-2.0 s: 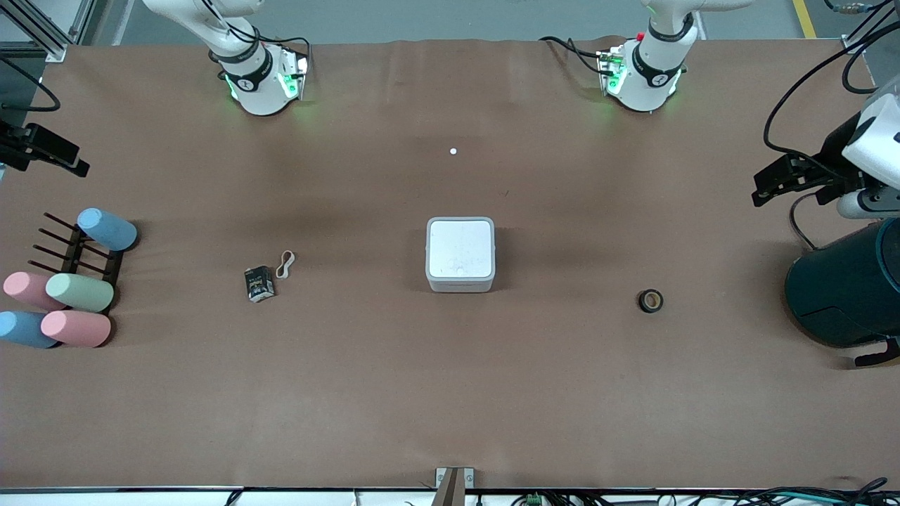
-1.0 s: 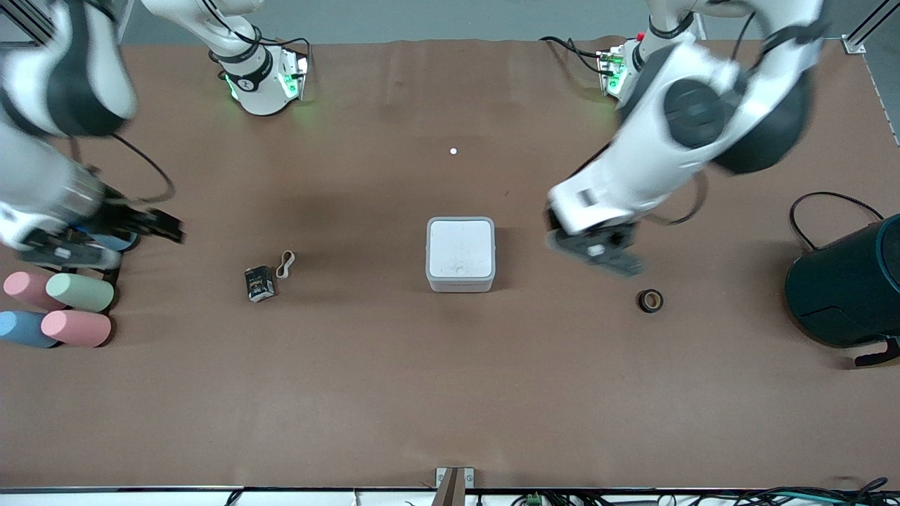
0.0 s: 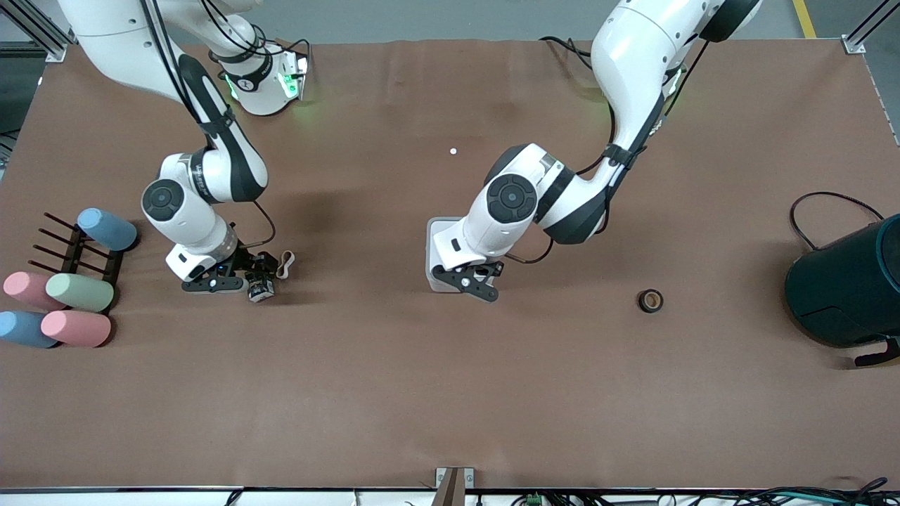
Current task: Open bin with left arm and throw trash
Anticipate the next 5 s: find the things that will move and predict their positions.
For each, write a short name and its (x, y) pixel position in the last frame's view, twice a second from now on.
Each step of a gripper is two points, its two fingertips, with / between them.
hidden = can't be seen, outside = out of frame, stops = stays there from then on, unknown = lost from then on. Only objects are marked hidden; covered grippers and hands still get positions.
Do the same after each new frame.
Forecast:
small black packet: (259, 284) (259, 284) (259, 283) (266, 280) (331, 269) (397, 258) (445, 250) (445, 254) stops
robot's left gripper: (462, 270)/(462, 270) (453, 272)/(454, 272) (513, 274)/(514, 274) (612, 297)/(631, 308) (630, 296)/(664, 316) (638, 292)/(670, 312) (641, 295)/(658, 307) (608, 295)/(625, 308) (531, 275)/(551, 286) (480, 256)/(500, 263) (471, 253)/(495, 260)
robot's right gripper: (235, 278)/(271, 276) (239, 282)/(274, 280) (251, 285)/(267, 284) (255, 280)/(267, 281) (328, 267)/(341, 271) (435, 253)/(447, 256) (440, 251)/(452, 253) (430, 250)/(458, 257) (391, 257)/(429, 270) (285, 282)/(322, 291) (273, 280)/(307, 279)

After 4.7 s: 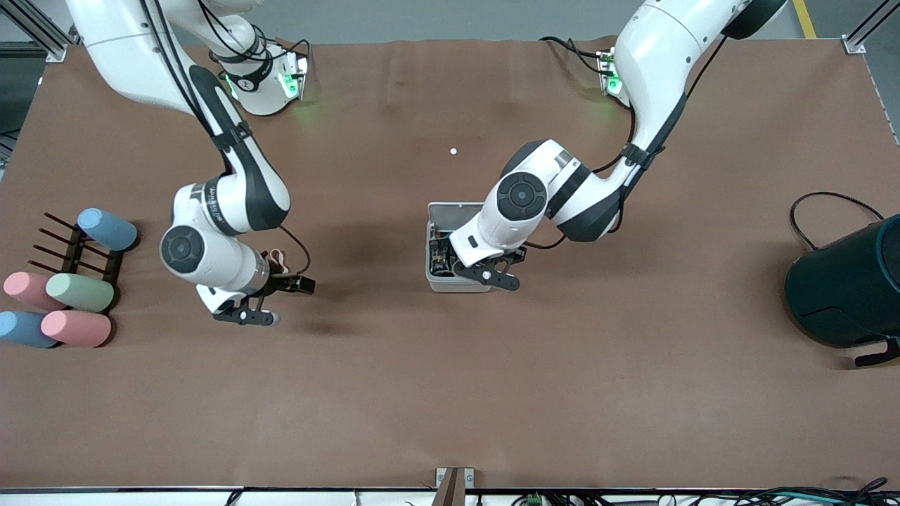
white looped band: (280, 261) hidden hidden hidden hidden (337, 270) (396, 259) (436, 250) (452, 244) (468, 239) (468, 239)
robot's left gripper: (472, 253)/(493, 259) (468, 253)/(502, 262) (474, 258)/(515, 265) (616, 287)/(665, 280) (712, 261)/(766, 254) (753, 211)/(813, 204) (768, 210)/(828, 205) stops
robot's right gripper: (274, 287)/(310, 290) (267, 278)/(302, 275) (264, 275)/(298, 270) (271, 270)/(288, 267) (274, 270)/(276, 270) (305, 281)/(308, 282) (401, 266)/(403, 267) (450, 243)/(453, 244) (449, 242)/(461, 246) (433, 249)/(455, 257) (309, 238)/(333, 250)

